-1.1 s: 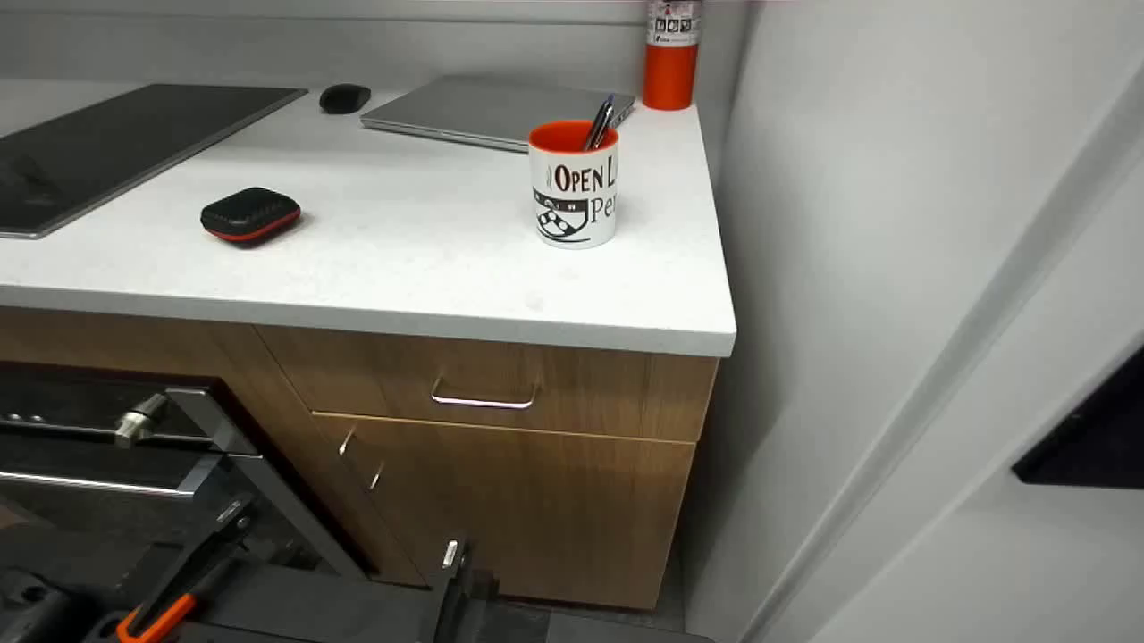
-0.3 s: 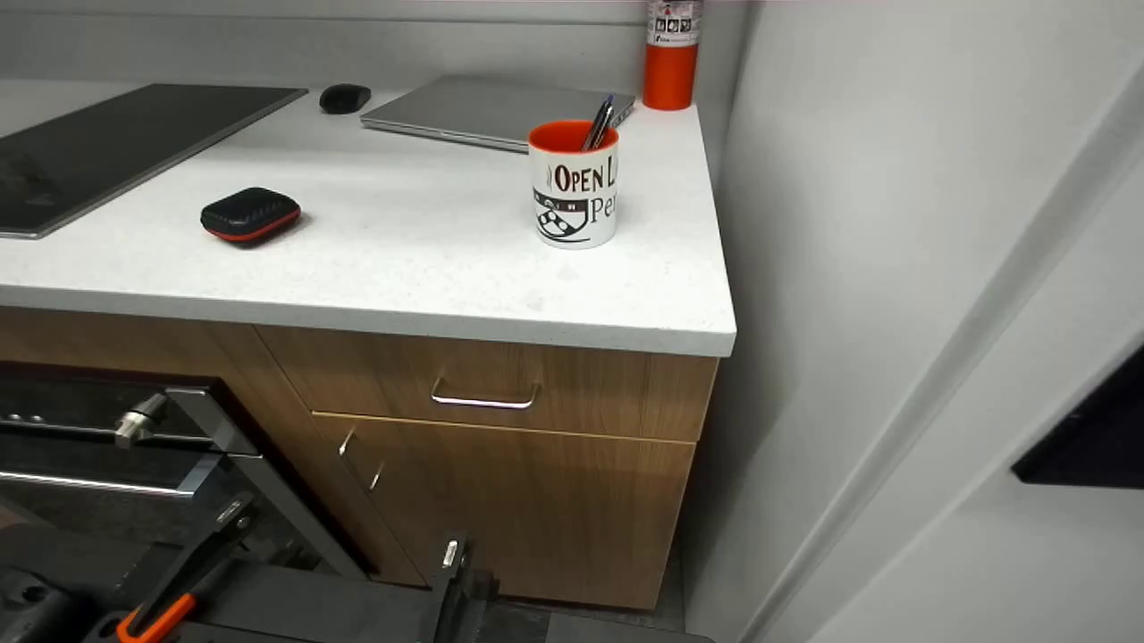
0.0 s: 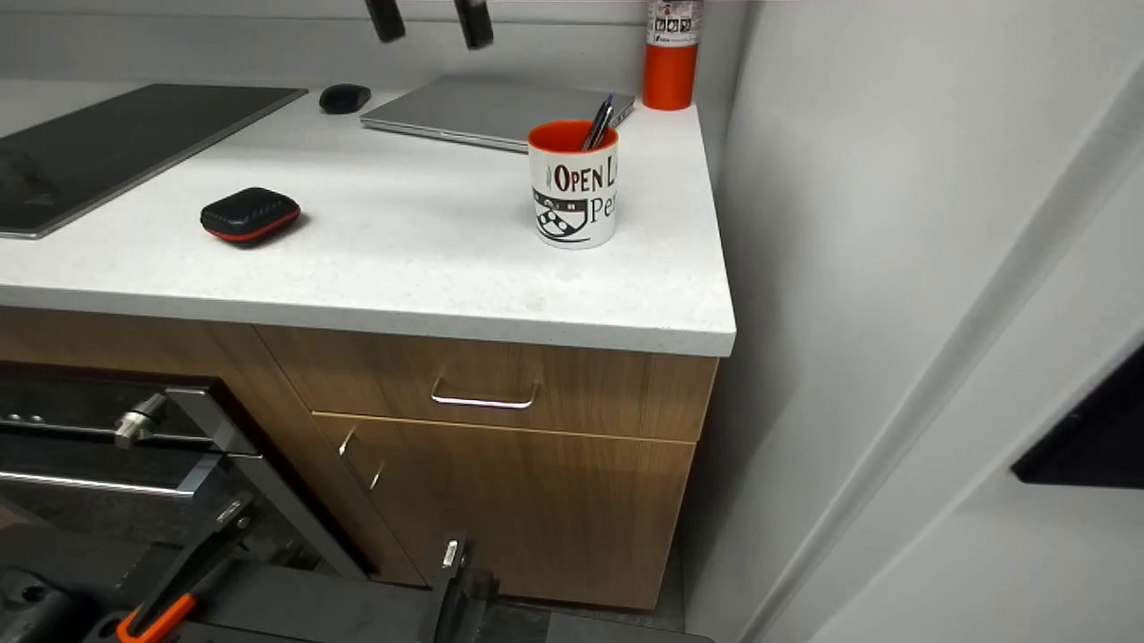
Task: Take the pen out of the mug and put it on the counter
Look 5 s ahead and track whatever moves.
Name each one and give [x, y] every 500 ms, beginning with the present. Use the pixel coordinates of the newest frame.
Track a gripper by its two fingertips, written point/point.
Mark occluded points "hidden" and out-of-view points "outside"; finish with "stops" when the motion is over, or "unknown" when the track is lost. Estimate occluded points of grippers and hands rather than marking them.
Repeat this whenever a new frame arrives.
black pen: [583, 155] [583, 155] [583, 155] [583, 155] [583, 155] [583, 155] [583, 155] [583, 157] [584, 143] [574, 89] [508, 66]
black two-finger gripper: [391, 37]/[479, 45] [426, 72]/[511, 85] [463, 79]/[540, 98] [524, 82]/[590, 112] [553, 75]/[612, 113] [572, 81]/[625, 118] [589, 98]/[637, 131] [603, 109]/[624, 129] [609, 96]/[623, 109] [615, 59]/[631, 73] outside

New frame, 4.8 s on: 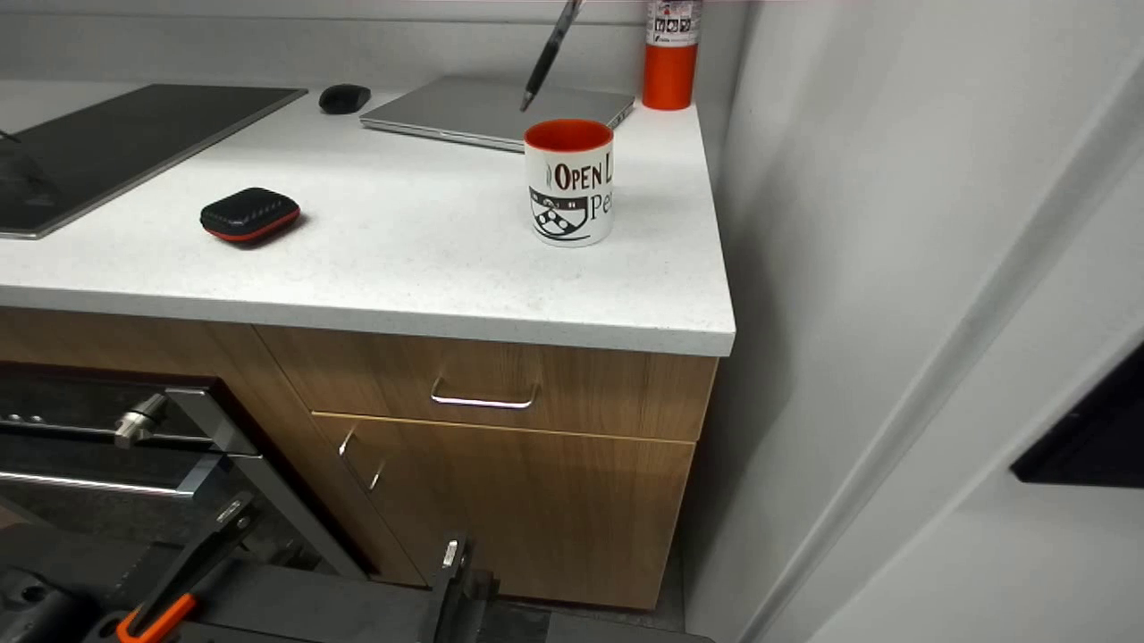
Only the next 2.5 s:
black pen: [552, 46] [442, 95] [434, 164] [446, 193] [463, 195] [476, 193]
black two-finger gripper: outside [459, 41]/[475, 48] [459, 120]/[475, 127] [472, 158]/[487, 164] [488, 164]/[504, 170] [483, 154]/[521, 161]

